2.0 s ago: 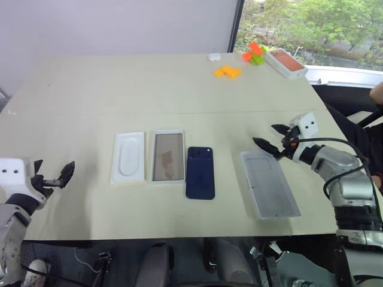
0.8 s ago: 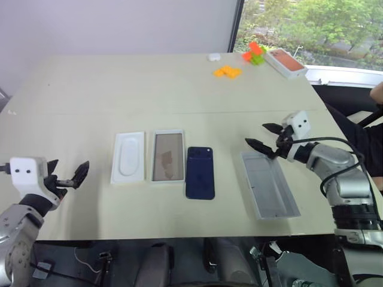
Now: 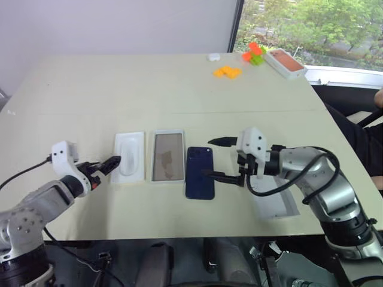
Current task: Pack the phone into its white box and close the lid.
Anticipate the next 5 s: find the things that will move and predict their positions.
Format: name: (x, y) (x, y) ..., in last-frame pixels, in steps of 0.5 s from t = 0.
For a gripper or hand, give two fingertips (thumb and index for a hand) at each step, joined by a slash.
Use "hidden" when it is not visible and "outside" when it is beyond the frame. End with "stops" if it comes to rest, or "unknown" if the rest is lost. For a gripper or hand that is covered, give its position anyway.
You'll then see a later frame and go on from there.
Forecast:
white moulded insert tray: (129, 157) (131, 156) (133, 155) (125, 149) (173, 147) (173, 150) (173, 153) (171, 153) (172, 154) stops
left gripper: (121, 157)/(115, 160) (129, 158)/(123, 164) (124, 166)/(121, 171) (114, 159)/(113, 161) (162, 156)/(160, 159) (162, 158)/(160, 161) (163, 160)/(160, 163) (161, 160)/(159, 163) (161, 161)/(159, 164) (167, 160)/(162, 164) (159, 159)/(145, 161)
right gripper: (202, 172)/(208, 142) (198, 177)/(203, 146) (196, 179)/(202, 147) (196, 178)/(200, 146) (198, 175)/(204, 145) stops

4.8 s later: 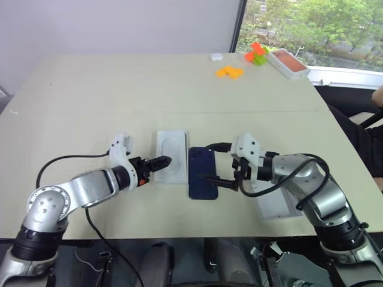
white moulded insert tray: (171, 157) (171, 157) (171, 157) (171, 157) (170, 156) (169, 156) (168, 156) (169, 156) (169, 144) (169, 135) (168, 134)
white box base with brown interior: (171, 156) (171, 156) (171, 156) (171, 156) (170, 156) (169, 156) (169, 156) (169, 156) (169, 144) (169, 136) (168, 135)
left gripper: (172, 158)/(163, 164) (139, 161)/(117, 158) (139, 176)/(119, 165) (139, 190)/(121, 173) (148, 198)/(131, 180) (157, 206)/(141, 187) (153, 209)/(137, 192) (144, 208)/(127, 191) (143, 205)/(127, 189) (151, 199)/(134, 184) (160, 195)/(143, 181)
right gripper: (199, 176)/(205, 147) (197, 175)/(202, 145) (182, 171)/(184, 154) (168, 166)/(168, 160) (182, 166)/(183, 161) (195, 166)/(199, 162) (190, 177)/(194, 165) (174, 186)/(176, 167) (169, 171)/(173, 156) (183, 157)/(189, 145) (203, 149)/(207, 142)

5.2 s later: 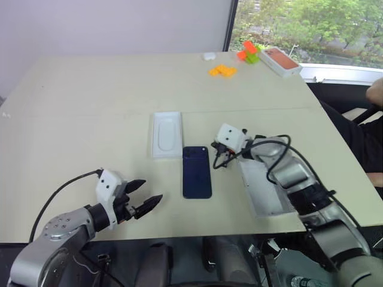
dark blue phone: (197, 172) (199, 181) (200, 192) (198, 193) (195, 193) (192, 193) (191, 193) (191, 193) (188, 195) (177, 200) (176, 198)
left gripper: (163, 195)/(146, 181) (163, 197)/(146, 183) (163, 200)/(146, 186) (170, 205)/(154, 192) (180, 200)/(167, 195) (189, 196)/(179, 199) (191, 193)/(181, 199) (191, 192)/(181, 198) (190, 190)/(180, 197) (190, 188)/(180, 196) (180, 185)/(176, 190)
right gripper: (211, 145)/(214, 143) (208, 151)/(211, 149) (212, 160)/(215, 157) (216, 180)/(218, 178) (209, 184)/(212, 182) (203, 189)/(205, 186) (203, 186)/(205, 184) (206, 181)/(208, 179) (200, 187)/(203, 184) (191, 193)/(193, 190) (191, 190)/(194, 188)

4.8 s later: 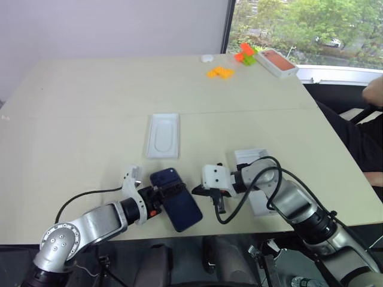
white moulded insert tray: (164, 135) (164, 135) (164, 135) (166, 135) (166, 135) (166, 135) (175, 138) (186, 157) (194, 173) stops
white box base with brown interior: (164, 136) (164, 136) (164, 136) (166, 136) (166, 136) (166, 136) (175, 139) (186, 158) (194, 174) stops
dark blue phone: (176, 199) (177, 197) (176, 196) (172, 196) (147, 200) (139, 197) (133, 187) (153, 177) (173, 171) (189, 172) (193, 173)
left gripper: (186, 185)/(180, 191) (172, 184)/(169, 188) (166, 185)/(164, 188) (157, 185)/(155, 189) (131, 192)/(129, 196) (122, 190)/(120, 193) (116, 181)/(114, 184) (137, 170)/(135, 173) (158, 161)/(156, 165) (178, 160)/(175, 164) (182, 161)/(180, 165)
right gripper: (191, 193)/(194, 190) (191, 187)/(194, 185) (193, 179)/(196, 177) (196, 161)/(199, 159) (178, 157)/(181, 143) (172, 164)/(172, 152) (183, 164)/(184, 160) (196, 188)/(195, 177) (210, 205)/(207, 187) (222, 191)/(221, 175) (221, 190)/(221, 173)

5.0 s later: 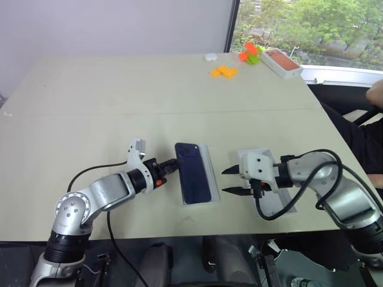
left gripper: (182, 161)/(180, 165) (184, 160)/(178, 164) (185, 158)/(177, 163) (170, 152)/(163, 157) (162, 156)/(158, 159) (172, 160)/(170, 163) (170, 160)/(167, 163) (151, 157)/(148, 160) (151, 169)/(148, 168) stops
right gripper: (221, 190)/(221, 173) (221, 188)/(221, 172) (221, 187)/(220, 171) (220, 186)/(220, 170) (217, 185)/(217, 169) (215, 184)/(216, 168) (214, 182)/(215, 166) (195, 159)/(198, 153) (187, 159)/(189, 154) stops
person's right hand: outside outside (301, 75)/(299, 72) (301, 74)/(298, 72) (303, 69)/(300, 67) (304, 67)/(301, 64) (303, 66)/(300, 63) (301, 71)/(298, 69) (301, 73)/(298, 72) stops

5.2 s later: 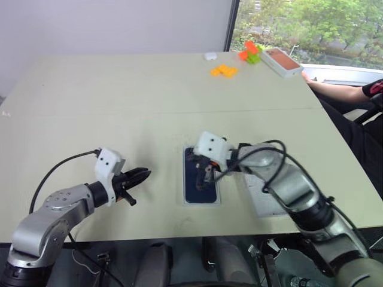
white moulded insert tray: (199, 174) (199, 174) (199, 174) (199, 174) (199, 174) (202, 173) (210, 171) stops
white box base with brown interior: (199, 175) (199, 175) (199, 175) (199, 175) (199, 175) (202, 175) (210, 172) stops
dark blue phone: (199, 175) (199, 175) (199, 175) (199, 175) (199, 175) (202, 173) (210, 171) stops
white box lid: (266, 183) (266, 183) (266, 183) (266, 183) (266, 183) (266, 183) (266, 183) (266, 183) (265, 177) (263, 168) (255, 146)
left gripper: (151, 172)/(148, 169) (153, 173)/(150, 170) (169, 172)/(166, 169) (169, 167)/(166, 164) (166, 175)/(163, 172) (185, 182)/(183, 179) (193, 179)/(191, 176) (186, 175)/(183, 172) (182, 177)/(179, 174) (185, 183)/(183, 179) (180, 179)/(178, 175)
right gripper: (186, 158)/(190, 155) (226, 160)/(230, 148) (227, 175)/(237, 152) (221, 161)/(224, 158) (222, 171)/(225, 169) (219, 176)/(221, 173) (227, 173)/(229, 171) (229, 176)/(237, 160) (237, 174)/(244, 158) (239, 168)/(239, 150) (235, 145)/(243, 124)

